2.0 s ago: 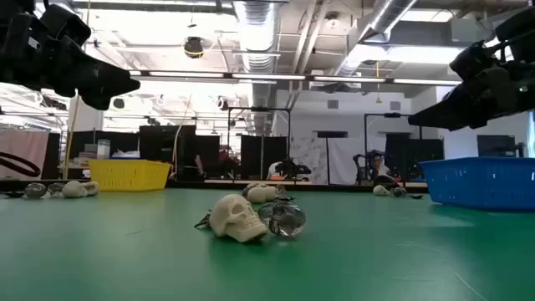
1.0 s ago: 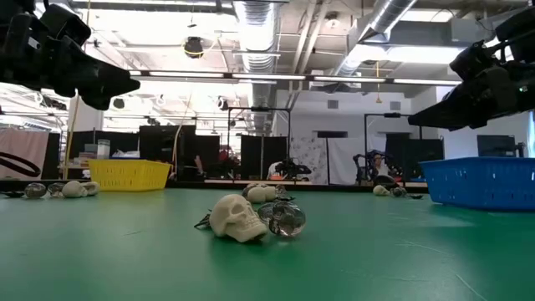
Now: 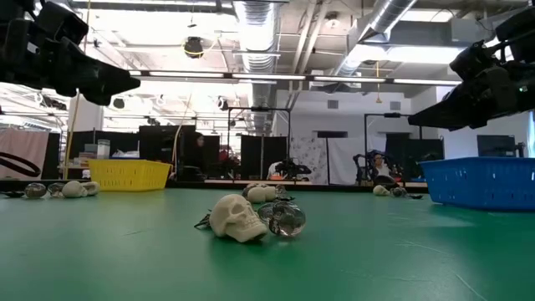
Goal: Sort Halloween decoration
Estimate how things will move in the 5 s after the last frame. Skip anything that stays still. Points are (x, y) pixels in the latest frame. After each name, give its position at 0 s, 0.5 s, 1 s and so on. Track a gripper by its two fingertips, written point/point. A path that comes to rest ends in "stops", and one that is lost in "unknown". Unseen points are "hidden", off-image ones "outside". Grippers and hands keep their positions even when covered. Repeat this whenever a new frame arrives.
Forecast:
white toy skull: (381, 191) (381, 191) (381, 191) (381, 191) (381, 191) (359, 179) (321, 160) (248, 138) (160, 129) (143, 140) hidden
robot's left gripper: (138, 82)/(129, 77) (139, 36)/(131, 25) (168, 72)/(167, 65) (198, 49)/(198, 42) (201, 63)/(201, 58) (200, 66)/(200, 61) (200, 66)/(200, 61) (183, 72)/(189, 71) (158, 64)/(164, 61) (158, 65)/(164, 61) (157, 70)/(162, 68)
robot's right gripper: (407, 131)/(406, 131) (400, 110)/(400, 111) (377, 115)/(378, 115) (378, 162)/(381, 159) (384, 187)/(386, 184) (380, 197)/(381, 194) (360, 178)/(361, 178) (235, 121)/(238, 123) (153, 127)/(158, 130) (146, 132)/(154, 136) (201, 106)/(208, 115)

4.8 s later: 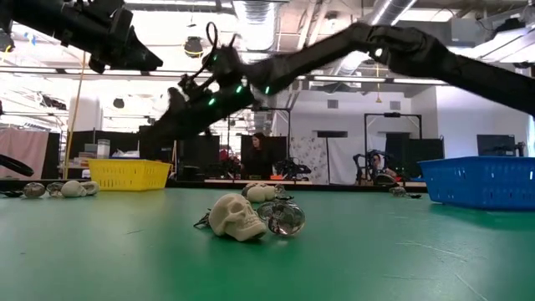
robot's left gripper: (158, 67)/(163, 64) (179, 64)/(180, 59) (243, 100)/(243, 99) (270, 159)/(273, 159) (270, 184)/(272, 184) (266, 188)/(267, 189) (265, 188)/(267, 189) (267, 188)/(268, 188) (270, 186)/(271, 186) (274, 159)/(275, 159) (239, 114)/(238, 110)
robot's right gripper: (157, 123)/(167, 131) (284, 85)/(286, 97) (356, 87)/(353, 99) (367, 98)/(363, 109) (370, 104)/(366, 113) stops

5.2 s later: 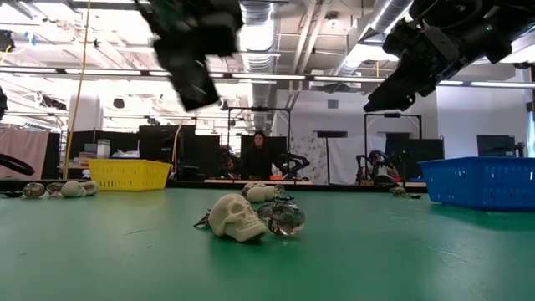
black toy spider: (284, 199) (284, 199) (284, 199) (284, 199) (284, 199) (284, 199) (284, 199) (284, 199) (283, 199) (318, 185) (377, 161)
robot's left gripper: (192, 88)/(190, 82) outside outside outside (3, 50)/outside (159, 94)/(151, 93) (165, 105)/(161, 103) (170, 100)/(164, 98) stops
robot's right gripper: (366, 98)/(363, 109) (350, 66)/(346, 83) (315, 71)/(314, 92) (293, 74)/(293, 96) (294, 95)/(297, 114) (315, 127)/(322, 134) (266, 134)/(269, 144) (276, 174)/(282, 174) (278, 208)/(285, 202) (287, 208)/(291, 205) (337, 149)/(338, 150)

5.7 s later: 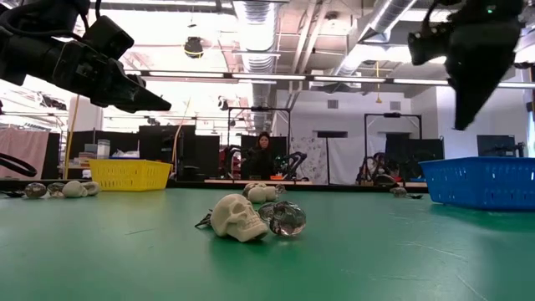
white toy skull: (89, 188) (89, 188) (89, 188) (89, 188) (99, 179) (108, 170) (118, 161) (154, 122) hidden hidden hidden
robot's left gripper: (169, 103)/(163, 100) (169, 104)/(163, 100) (161, 121)/(160, 118) (101, 162)/(103, 162) (92, 186)/(93, 189) (89, 195)/(88, 199) (126, 164)/(124, 165) (154, 123)/(157, 123) (138, 161)/(142, 162) (146, 147)/(155, 147) (197, 110)/(196, 103)
robot's right gripper: (460, 130)/(461, 131) (473, 142)/(477, 139) (417, 132)/(419, 130) (351, 105)/(351, 108) (352, 105)/(351, 108) (351, 104)/(350, 108) (351, 103)/(350, 107) (331, 113)/(330, 115) (324, 109)/(324, 112) (319, 104)/(321, 109) (278, 146)/(278, 145)

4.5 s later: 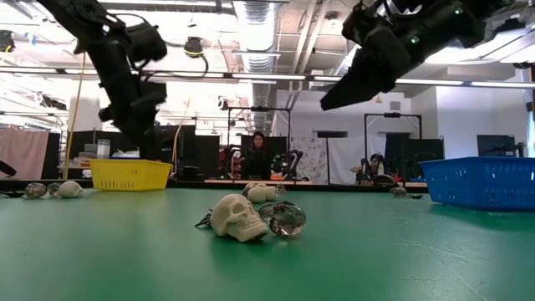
white toy skull: (268, 193) (268, 193) (268, 193) (280, 194) (305, 195) stops
clear crystal ball: (251, 191) (251, 191) (251, 191) (244, 192) (228, 194) stops
clear crystal ball: hidden hidden hidden hidden hidden hidden hidden (177, 108) (115, 26) hidden hidden
robot's left gripper: (146, 147)/(155, 147) (197, 110)/(196, 103) (187, 102)/(184, 95) (180, 104)/(176, 97) (178, 107)/(174, 101) (167, 114)/(160, 107) (164, 93)/(157, 84) (163, 95)/(155, 86) (167, 95)/(163, 87) (163, 99)/(159, 89) (166, 88)/(161, 78)
robot's right gripper: (319, 104)/(321, 109) (278, 146)/(278, 145) (253, 171)/(259, 172) (250, 181)/(259, 182) (256, 196)/(265, 194) (254, 195)/(262, 193) (250, 191)/(253, 190) (182, 111)/(185, 113) outside/(58, 3) outside outside

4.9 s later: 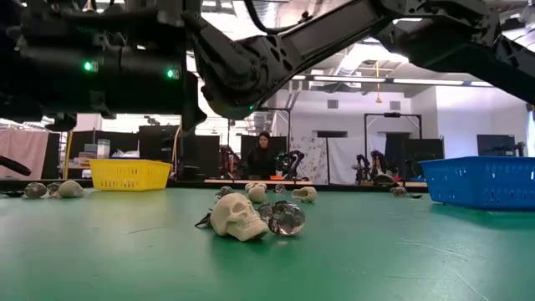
white toy skull: (70, 190) (70, 190) (70, 190) (70, 190) (70, 190) (73, 190) (76, 189) (114, 167) (160, 141) (150, 156) hidden
robot's left gripper: (165, 90)/(160, 80) (168, 83)/(162, 73) (168, 99)/(158, 86) (137, 140)/(135, 134) (50, 175)/(39, 172) (79, 196)/(64, 198) (76, 198)/(64, 200) (119, 171)/(114, 172) (156, 143)/(156, 144) (148, 148)/(151, 150) (167, 137)/(169, 135)
robot's right gripper: outside outside (281, 111)/(273, 113) (333, 107)/(332, 107) (339, 101)/(339, 100) (340, 99)/(339, 99) (340, 99)/(339, 99) (340, 99)/(340, 99) (340, 99)/(339, 99) (339, 97)/(339, 97) (337, 93)/(337, 95)

